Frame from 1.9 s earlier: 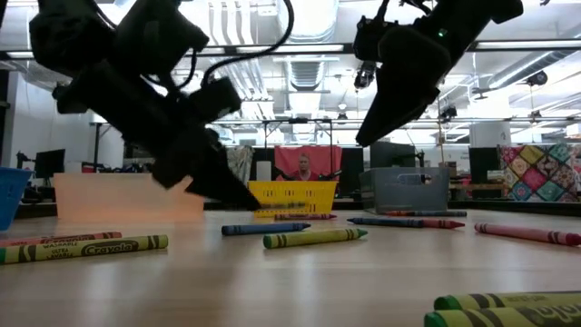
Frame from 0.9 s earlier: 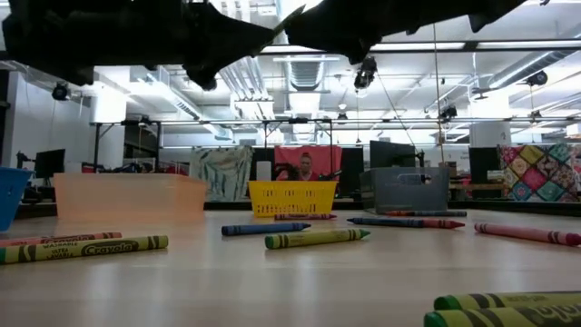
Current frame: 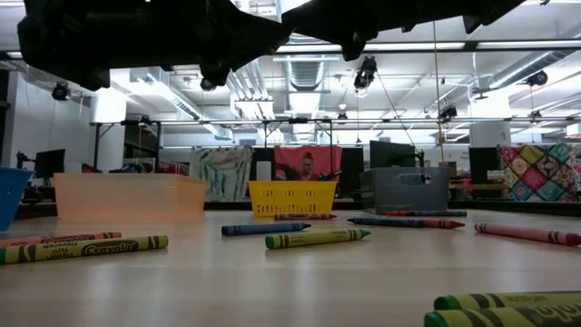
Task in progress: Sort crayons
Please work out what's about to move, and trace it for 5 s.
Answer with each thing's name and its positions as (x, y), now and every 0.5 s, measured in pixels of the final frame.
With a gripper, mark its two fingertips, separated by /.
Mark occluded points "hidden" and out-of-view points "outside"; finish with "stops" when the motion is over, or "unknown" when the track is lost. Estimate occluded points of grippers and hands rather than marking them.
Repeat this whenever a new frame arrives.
green crayon: (284, 26) (303, 71) (362, 125) (401, 166) hidden hidden hidden hidden hidden hidden hidden
robot's left gripper: (286, 35)/(287, 31) (284, 45)/(287, 34) (279, 65)/(285, 60) (279, 76)/(285, 72) (279, 81)/(285, 78) (279, 84)/(285, 81) (281, 85)/(287, 80) (297, 90)/(302, 88) (280, 130)/(279, 136) (281, 132)/(280, 137) (297, 161)/(298, 168)
robot's right gripper: (287, 27)/(287, 27) (299, 64)/(299, 64) (356, 119)/(356, 119) (400, 173)/(400, 173) (397, 195)/(400, 195) (391, 180)/(395, 180) (383, 126)/(386, 128) (377, 89)/(378, 93) (376, 91)/(377, 94) (390, 112)/(391, 116) (390, 111)/(391, 115)

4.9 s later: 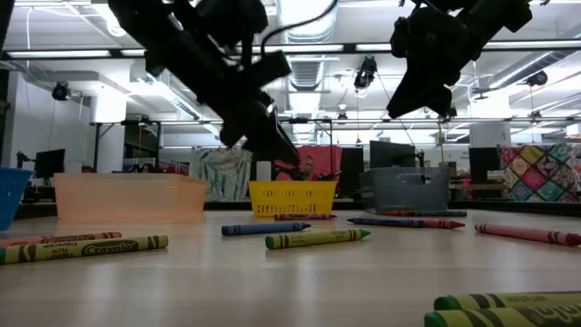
pink crayon: (305, 217) (305, 217) (305, 217) (307, 217) (308, 218) (305, 177) (291, 127) (280, 146) (277, 171) (287, 161) (290, 177)
robot's left gripper: (295, 154)/(296, 161) (306, 189)/(308, 197) (302, 211)/(305, 219) (303, 219)/(304, 223) (302, 225)/(302, 225) (308, 173)/(308, 173) (288, 127)/(288, 127) (280, 145)/(280, 145) (274, 169)/(274, 169) (287, 159)/(287, 159) (289, 176)/(289, 176)
robot's right gripper: (390, 111)/(391, 115) (391, 113)/(391, 116) (394, 119)/(394, 123) (393, 119)/(394, 123) (393, 119)/(394, 123) (393, 119)/(394, 123) (388, 114)/(388, 118) (364, 96)/(366, 97) (364, 95)/(366, 97) (364, 96)/(366, 98) (369, 103)/(371, 104)

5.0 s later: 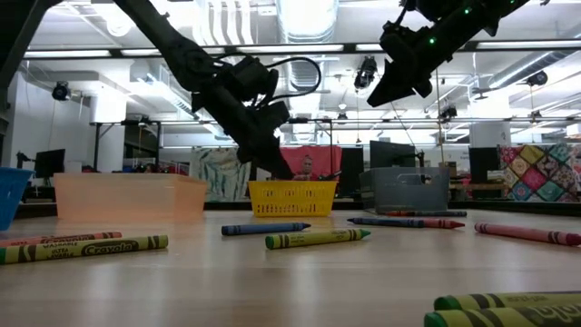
blue crayon: (437, 213) (437, 213) (437, 213) (437, 213) (437, 213) (437, 213) (437, 213) (437, 213) (437, 214) (440, 213) (408, 177)
robot's left gripper: (289, 176)/(289, 176) (285, 179)/(286, 179) (285, 180)/(286, 179) (291, 147)/(293, 145) (299, 95)/(300, 92) (302, 65)/(303, 60) (283, 17)/(283, 10) (285, 25)/(286, 19) (285, 24)/(286, 19) (285, 24)/(286, 19) (281, 36)/(281, 31)
robot's right gripper: (369, 103)/(371, 104) (369, 103)/(371, 104) (369, 103)/(371, 104) (366, 98)/(368, 101) (405, 123)/(408, 127) (464, 169)/(467, 169) (462, 194)/(464, 193) (459, 203)/(462, 199) (462, 219)/(464, 215) (462, 217)/(462, 216) (449, 193)/(449, 193)

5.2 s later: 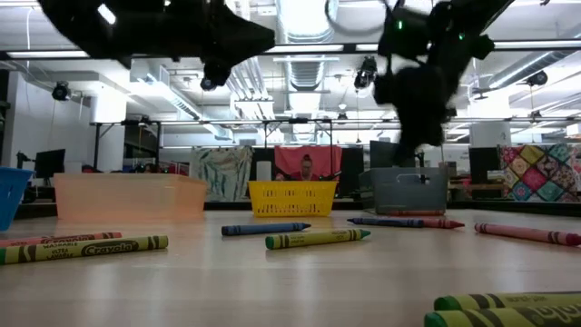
blue crayon: (386, 153) (293, 44) (295, 36) (298, 35) (298, 35) (249, 74) (169, 138) (150, 180) hidden hidden hidden
robot's left gripper: (273, 41)/(273, 35) (260, 54)/(259, 42) (282, 42)/(283, 29) (303, 39)/(304, 28) (303, 35)/(303, 34) (283, 54)/(283, 54) (170, 139)/(170, 139) (142, 177)/(142, 177) (151, 186)/(150, 188) (159, 176)/(159, 178) (222, 108)/(225, 107)
robot's right gripper: (401, 166)/(401, 166) (303, 63)/(303, 63) (297, 53)/(297, 53) (297, 54)/(297, 54) (297, 56)/(297, 56) (301, 56)/(301, 65) (314, 77)/(317, 84) (319, 87)/(322, 94) (319, 87)/(322, 95) (320, 88)/(323, 96) (338, 101)/(343, 110)

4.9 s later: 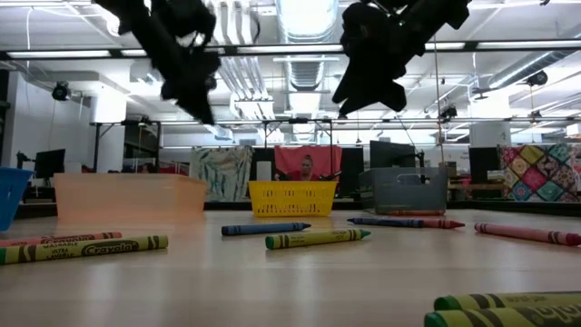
pink crayon: (528, 234) (528, 234) (528, 234) (528, 234) (528, 234) (526, 234) (488, 205) (425, 155) (362, 106) (293, 118) (281, 170)
robot's left gripper: (209, 126)/(211, 126) (265, 47)/(266, 43) (267, 42)/(267, 38) (265, 44)/(266, 41) (265, 45)/(265, 41) (265, 45)/(265, 42) (264, 42)/(265, 38) (267, 9)/(266, 2) (264, 19)/(265, 13) (242, 11)/(243, 7) (226, 13)/(227, 10)
robot's right gripper: (337, 103)/(342, 112) (389, 112)/(395, 122) (470, 113)/(481, 123) (502, 172)/(514, 177) (514, 223)/(525, 223) (495, 222)/(508, 223) (491, 240)/(497, 240) (487, 208)/(487, 209) (356, 102)/(356, 102) (281, 102)/(281, 102) (277, 160)/(277, 159)

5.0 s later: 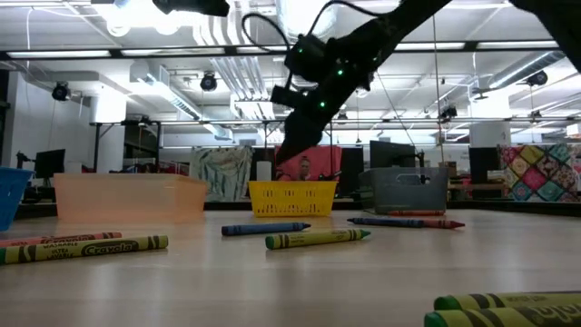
robot's left gripper: (226, 13)/(227, 10) (226, 17)/(227, 14) (227, 17)/(228, 14) (229, 34)/(230, 32) (233, 53)/(235, 51) (237, 68)/(239, 64) (249, 97)/(251, 90) (271, 149)/(277, 144) (266, 203)/(272, 206) (267, 220)/(274, 224) (268, 232)/(271, 234)
robot's right gripper: (277, 160)/(277, 159) (278, 171)/(278, 171) (279, 172)/(280, 172) (281, 167)/(282, 166) (311, 123)/(312, 123) (356, 98)/(355, 101) (387, 103)/(386, 107) (405, 96)/(403, 100) (415, 91)/(412, 95) stops

